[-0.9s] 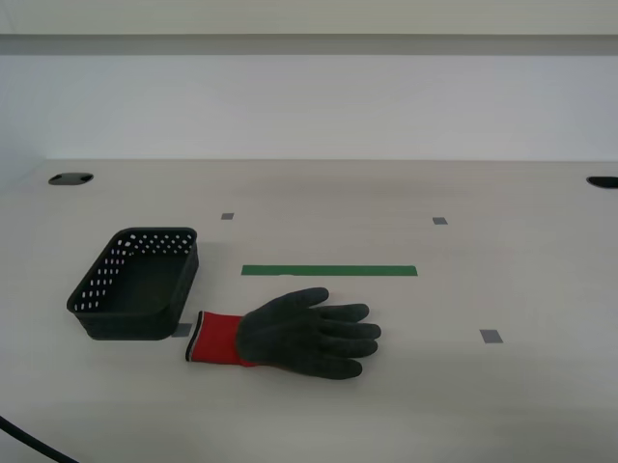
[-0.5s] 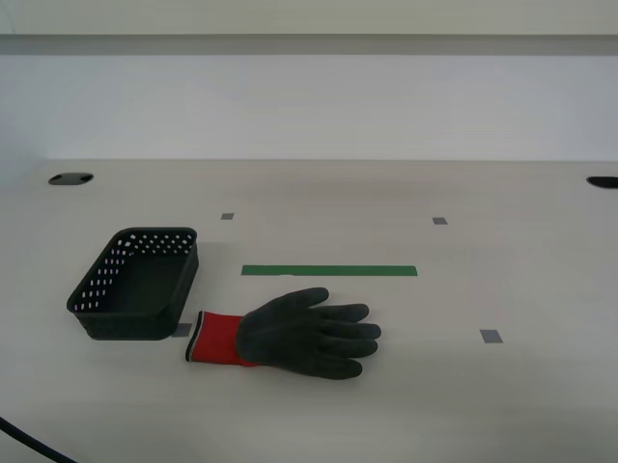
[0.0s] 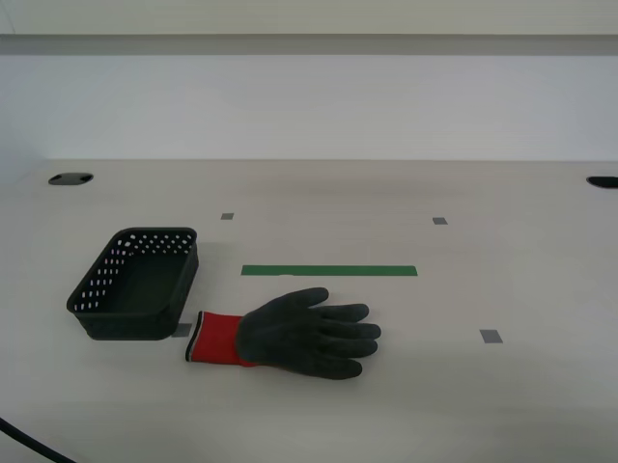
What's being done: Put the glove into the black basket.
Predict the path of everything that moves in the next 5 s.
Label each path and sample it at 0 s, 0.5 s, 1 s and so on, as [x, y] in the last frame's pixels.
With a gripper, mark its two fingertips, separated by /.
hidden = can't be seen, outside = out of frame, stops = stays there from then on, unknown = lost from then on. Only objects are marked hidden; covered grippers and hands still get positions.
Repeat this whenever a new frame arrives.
black glove with red cuff: [289, 337] [289, 337] [289, 337] [289, 337] [289, 337] [289, 337] [289, 337] [288, 337] [287, 337] [286, 337] [255, 315]
robot's left gripper: outside outside [192, 37]/[192, 37] [260, 133]/[260, 133] [281, 245]/[281, 245] [349, 290]/[349, 290] [354, 318]/[354, 318] [344, 339]/[344, 339] [332, 328]/[345, 353] [330, 339]/[337, 353] [348, 316]/[348, 316]

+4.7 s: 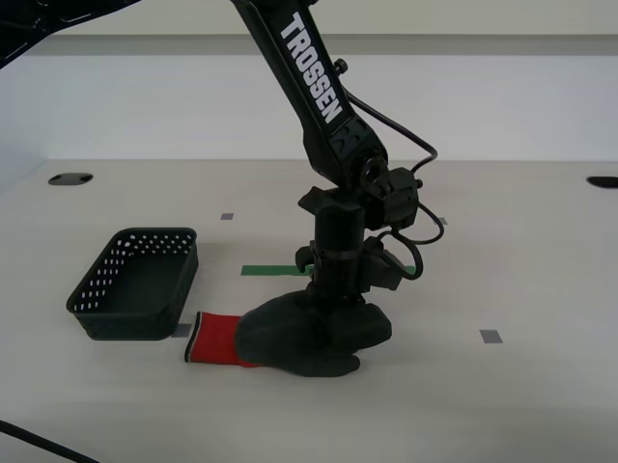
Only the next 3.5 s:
black glove with red cuff: [286, 337] [231, 297] [177, 258] [123, 219] [122, 256] [121, 267] stops
robot's left gripper: [334, 347]/[334, 348] [374, 247]/[374, 248] [222, 111]/[222, 111] [149, 190]/[150, 191] [156, 249]/[156, 249] [139, 244]/[161, 247] [150, 196]/[150, 196] [150, 195]/[151, 195]

